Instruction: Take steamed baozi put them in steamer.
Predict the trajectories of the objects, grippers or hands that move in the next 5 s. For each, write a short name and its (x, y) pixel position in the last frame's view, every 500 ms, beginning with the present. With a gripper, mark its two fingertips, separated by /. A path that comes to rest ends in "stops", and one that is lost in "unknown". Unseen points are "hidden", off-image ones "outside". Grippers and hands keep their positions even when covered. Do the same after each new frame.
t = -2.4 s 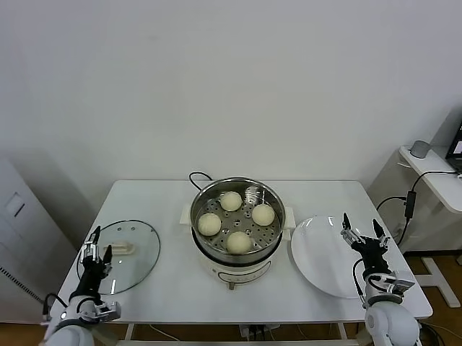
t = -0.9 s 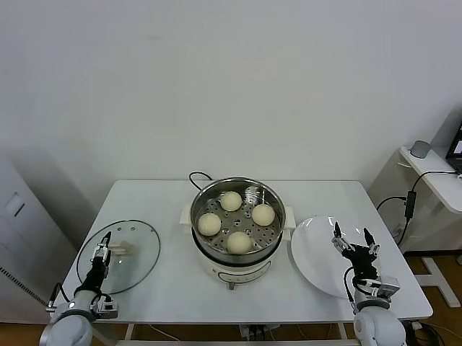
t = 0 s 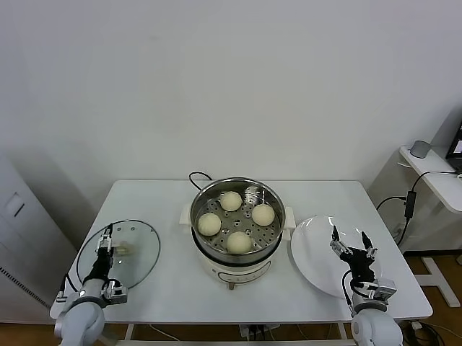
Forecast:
glass lid with cream handle: (118, 257) (119, 256) (119, 254) (114, 253) (104, 244) (117, 225) (165, 212) (213, 203) (236, 206) (241, 210) (239, 212)
robot's left gripper: (113, 225)/(114, 243) (110, 222)/(112, 239) (114, 227)/(115, 237) (113, 232)/(113, 234) (97, 217)/(98, 218) (104, 200)/(105, 202) (148, 179)/(149, 181) (199, 174)/(200, 176) (225, 177)/(226, 179) (232, 183)/(232, 184) (231, 184)/(231, 186)

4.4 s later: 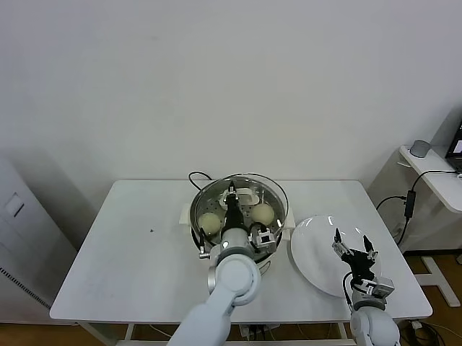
robot's left gripper: (232, 182)/(232, 184) (231, 184)/(231, 185) (231, 185)/(231, 187) (232, 187)/(232, 188) (232, 188)/(232, 190) (234, 186)/(234, 199) (231, 185)/(235, 207) (196, 178)/(209, 199) (128, 214)/(158, 226) (139, 240)/(171, 248) (142, 256)/(175, 262)
robot's right gripper: (363, 237)/(337, 229) (363, 237)/(337, 230) (363, 238)/(337, 230) (363, 238)/(337, 231) (363, 238)/(337, 231) (363, 238)/(337, 231) (363, 238)/(337, 230) (357, 238)/(331, 232) (349, 241)/(323, 237) (345, 252)/(319, 250) (344, 259)/(317, 257)

